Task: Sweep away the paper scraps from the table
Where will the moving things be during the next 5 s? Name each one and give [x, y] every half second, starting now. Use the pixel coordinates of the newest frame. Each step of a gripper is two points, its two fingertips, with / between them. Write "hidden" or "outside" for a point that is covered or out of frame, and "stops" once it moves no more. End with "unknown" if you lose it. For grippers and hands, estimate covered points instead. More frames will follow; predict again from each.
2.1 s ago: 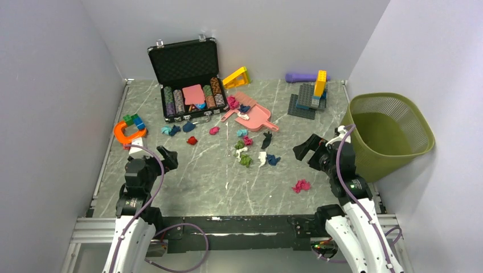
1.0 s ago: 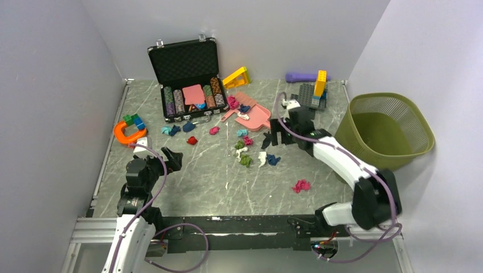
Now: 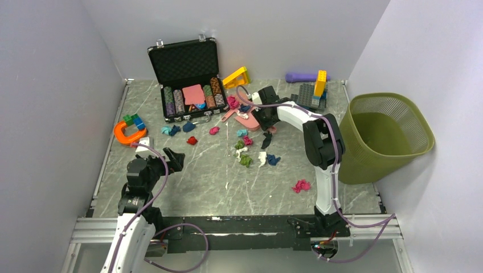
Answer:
pink dustpan: [255, 119] [256, 127] [262, 132] [277, 139] [283, 148] stops
large pink paper scrap: [233, 103] [233, 103] [233, 103] [233, 103] hidden [235, 104] [238, 103] [245, 104] stops
navy paper scrap: [244, 109] [244, 109] [244, 109] [244, 109] [244, 109] [244, 109] [249, 107] [254, 109] stops
small white paper scrap: [242, 115] [247, 120] [257, 119] [276, 124] hidden [288, 131] [288, 131] hidden hidden hidden hidden
robot's left gripper: [165, 157]/[183, 154] [168, 159]/[186, 156] [172, 159]/[189, 157] [203, 128]/[221, 131] [219, 117]/[232, 123] [220, 117]/[229, 120] [229, 125]/[229, 125] [225, 126]/[232, 129] [231, 100]/[244, 106] [232, 102]/[243, 107] [233, 112]/[240, 114]
robot's right gripper: [263, 129]/[268, 126] [265, 135]/[269, 133] [272, 144]/[277, 142] [283, 152]/[288, 152] [282, 147]/[300, 147] [286, 139]/[305, 141] [284, 139]/[303, 141] stops

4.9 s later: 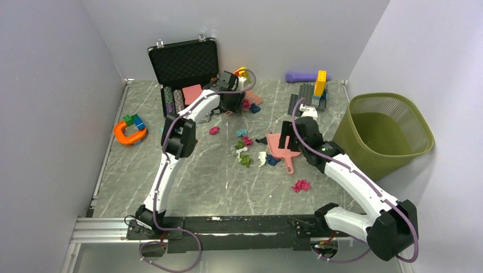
pink hand brush: [246, 102] [242, 110] [236, 130] [223, 143] [224, 143] [224, 144] [215, 148] [208, 148] [216, 141] [229, 142] [234, 142]
large pink paper scrap: [246, 105] [246, 110] [242, 132] [229, 149] [228, 148] [230, 144] hidden hidden hidden hidden hidden
navy paper scrap: [254, 109] [254, 110] [253, 125] [250, 133] [250, 133] [250, 133] [250, 133] [250, 133] [250, 133] hidden hidden
light blue paper scrap: [242, 133] [242, 133] [244, 137] [239, 144] [239, 144] [240, 142] [236, 141] [236, 141] [236, 141] hidden hidden
robot's left gripper: [234, 111]/[241, 114] [232, 123]/[238, 126] [227, 148]/[233, 150] [207, 161]/[216, 165] [207, 152]/[217, 157] [219, 150]/[221, 151] [203, 155]/[206, 156] [190, 154]/[193, 156] [202, 150]/[205, 151] [218, 151]/[221, 152] [224, 153]/[226, 155]
robot's right gripper: [281, 139]/[300, 141] [281, 138]/[299, 140] [281, 137]/[299, 139] [281, 137]/[299, 139] [279, 138]/[297, 140] [279, 138]/[296, 140] [268, 142]/[284, 143] [259, 146]/[274, 147] [247, 148]/[258, 149] [232, 149]/[241, 150] [232, 150]/[233, 150]

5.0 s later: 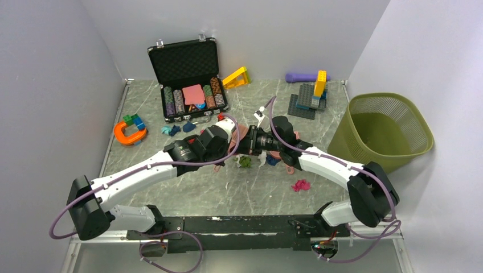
pink hand brush: [235, 142] [241, 133] [249, 127] [251, 122] [250, 122] [248, 122] [232, 125] [192, 136] hidden hidden hidden
robot's left gripper: [224, 153]/[226, 155] [212, 147]/[227, 148] [227, 140]/[231, 138] [231, 133]/[231, 132] [232, 135]/[233, 134] [232, 134]/[232, 134] [217, 127]/[217, 127] [182, 141]/[183, 141] [163, 139]/[163, 139] [150, 136]/[150, 136] [143, 132]/[144, 132]
robot's right gripper: [232, 150]/[232, 150] [240, 146]/[241, 146] [244, 138]/[245, 138] [244, 133]/[244, 133] [243, 133]/[243, 133] [243, 134]/[243, 134] [255, 144]/[262, 144] [278, 157]/[296, 161] [286, 160]/[301, 164] [284, 164]/[290, 165] [282, 161]/[288, 161]

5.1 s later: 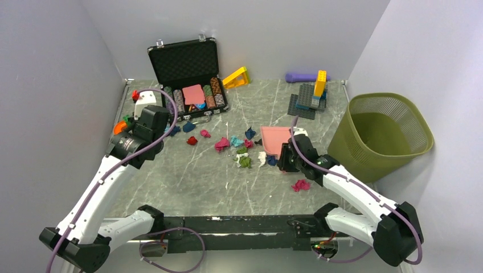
pink dustpan: [277, 144] [254, 149] [253, 147] [254, 145] [260, 144] [258, 148] [244, 175] [250, 189] [248, 181] [241, 172] [237, 168]
pink hand brush: hidden [166, 136] [179, 141] [185, 137] [194, 137] [200, 141] [200, 133] [199, 133] [202, 135] [210, 138] [226, 146]
light blue paper scrap: [166, 130] hidden hidden [195, 139] [200, 145] [209, 155] [211, 154] [211, 153] [211, 153] [215, 157] [228, 168]
navy paper scrap: [174, 130] [174, 130] hidden hidden hidden [203, 143] [201, 143] [201, 143] [203, 144] [210, 149] [226, 160]
navy paper scrap: [189, 127] [189, 127] hidden [202, 126] hidden [216, 143] [216, 143] [216, 143] [215, 143] [219, 147] [229, 157]
red paper scrap: [192, 140] [192, 140] [193, 141] [202, 141] [210, 143] [223, 159] [229, 162] [229, 161] [229, 161] [230, 164] [236, 171]
small pink paper scrap: [205, 133] [205, 133] [205, 133] [205, 133] [211, 140] [218, 149] [218, 151] [218, 151] [218, 151] [218, 151] hidden
large pink paper scrap: [223, 144] [223, 144] [223, 144] [223, 144] [223, 144] [226, 148] [228, 149] [228, 149] [228, 150] [229, 153] [236, 161]
robot's left gripper: [142, 131]/[143, 131] [158, 131]/[159, 131] [175, 140]/[176, 140] [183, 132]/[184, 133] [199, 128]/[200, 129] [206, 141]/[206, 141] [193, 130]/[193, 131] [202, 128]/[202, 129] [209, 131]/[209, 131] [216, 134]/[216, 135] [228, 141]/[229, 141]
robot's right gripper: [278, 164]/[284, 164] [262, 173]/[266, 170] [262, 171]/[267, 169] [264, 170]/[268, 167] [269, 168]/[274, 166] [269, 170]/[274, 168] [260, 194]/[264, 190] [268, 205]/[273, 202] [268, 190]/[272, 187] [256, 184]/[260, 180] [251, 181]/[256, 177]

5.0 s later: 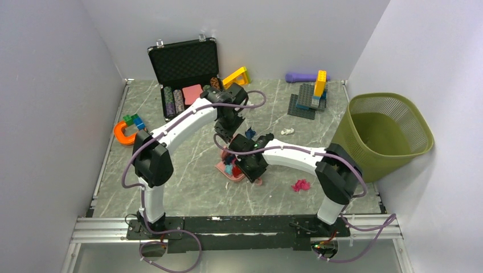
pink dustpan: [236, 168] [239, 172] [245, 160] [265, 135] [299, 106] [334, 83] [357, 79] [372, 87] [378, 85] [378, 91] [383, 87]
pink hand brush: [227, 147] [206, 138] [187, 140] [187, 150] [192, 156] [194, 159] stops
light blue paper scrap: [229, 169] [232, 172] [238, 159] [259, 132] [293, 102] [332, 80] [358, 76] [380, 85] hidden hidden hidden
navy paper scrap: [227, 161] [230, 162] [239, 149] [263, 122] [301, 94] [343, 74] [370, 75] [389, 89] hidden hidden hidden
navy paper scrap: [230, 158] hidden [248, 136] [270, 119] [293, 100] hidden [377, 82] [397, 98] hidden hidden hidden
red paper scrap: [236, 171] [238, 177] [243, 167] [261, 141] [291, 111] [327, 88] [351, 84] [369, 96] hidden hidden hidden
large pink paper scrap: [236, 161] [238, 165] [246, 152] [268, 127] [303, 101] [341, 83] [366, 83] [382, 95] hidden hidden hidden
white paper scrap: hidden hidden hidden hidden hidden hidden hidden [376, 94] [380, 94] [381, 102] hidden
green paper scrap: hidden [246, 175] [250, 164] [268, 141] [300, 113] [335, 92] [355, 90] [368, 101] [371, 98] [372, 104] hidden
robot's left gripper: [228, 141]/[229, 141] [204, 130]/[205, 131] [181, 142]/[182, 142] [181, 150]/[181, 151] [187, 156]/[188, 156] [188, 159]/[188, 160] stops
robot's right gripper: [252, 181]/[256, 177] [255, 185]/[259, 181] [260, 184]/[265, 181] [268, 157]/[275, 156] [297, 135]/[304, 137] [327, 110]/[333, 114] [338, 98]/[341, 103] [350, 105]/[350, 110] [352, 99]/[352, 104] [351, 107]/[350, 113] [359, 92]/[357, 96]

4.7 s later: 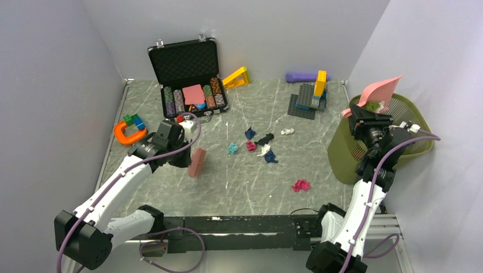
pink dustpan: [377, 94] [385, 82] [373, 62] [323, 77] [307, 97] [324, 100] [326, 103] [324, 106] [322, 106] [322, 106] [295, 122]
pink hand brush: [195, 162] [195, 162] [194, 157] [192, 151] [230, 142] [292, 148] [270, 156] [249, 148] [274, 134] [256, 131] [217, 129]
small white paper scrap: [288, 131] [288, 131] [288, 131] [288, 131] [288, 131] [288, 131] [288, 131] [288, 131] [287, 131] hidden [232, 127]
light blue paper scrap: [233, 149] [233, 149] [233, 149] [233, 149] [233, 149] [233, 149] [233, 149] [226, 145] [223, 143] stops
magenta paper scrap: [251, 146] [251, 146] [251, 146] [251, 146] hidden [251, 146] hidden [234, 126] [234, 128] hidden [221, 124]
white paper scrap: [264, 150] [264, 150] [264, 150] [264, 150] [264, 150] [264, 150] [264, 147] [247, 133] [239, 129] [244, 134] [246, 136]
navy paper scrap: [270, 157] [270, 157] [270, 157] [270, 157] [270, 157] [270, 157] hidden hidden [248, 132] [242, 132] [230, 134]
black paper scrap: [263, 140] [263, 140] [263, 140] [263, 140] [263, 140] hidden [263, 140] [263, 138] [263, 137] [243, 144] [230, 148]
pink paper scrap: [302, 186] [302, 186] [302, 186] [302, 186] [302, 186] [301, 185] [276, 168] [255, 148] hidden [253, 137] [253, 137]
robot's left gripper: [190, 162]/[190, 162] [190, 162]/[190, 162] [188, 159]/[189, 160] [183, 155]/[184, 155] [216, 139]/[216, 139] [280, 144]/[280, 144] [279, 169]/[280, 169] [220, 146]/[221, 146] [277, 121]/[278, 121] [255, 131]/[256, 131] [209, 136]/[210, 136]
robot's right gripper: [352, 105]/[351, 110] [358, 94]/[356, 97] [357, 80]/[356, 83] [293, 95]/[297, 98] [299, 123]/[304, 125] [312, 127]/[317, 130] [315, 131]/[321, 134] [313, 133]/[318, 136] [313, 133]/[319, 136] [314, 133]/[320, 136] [300, 141]/[306, 142]

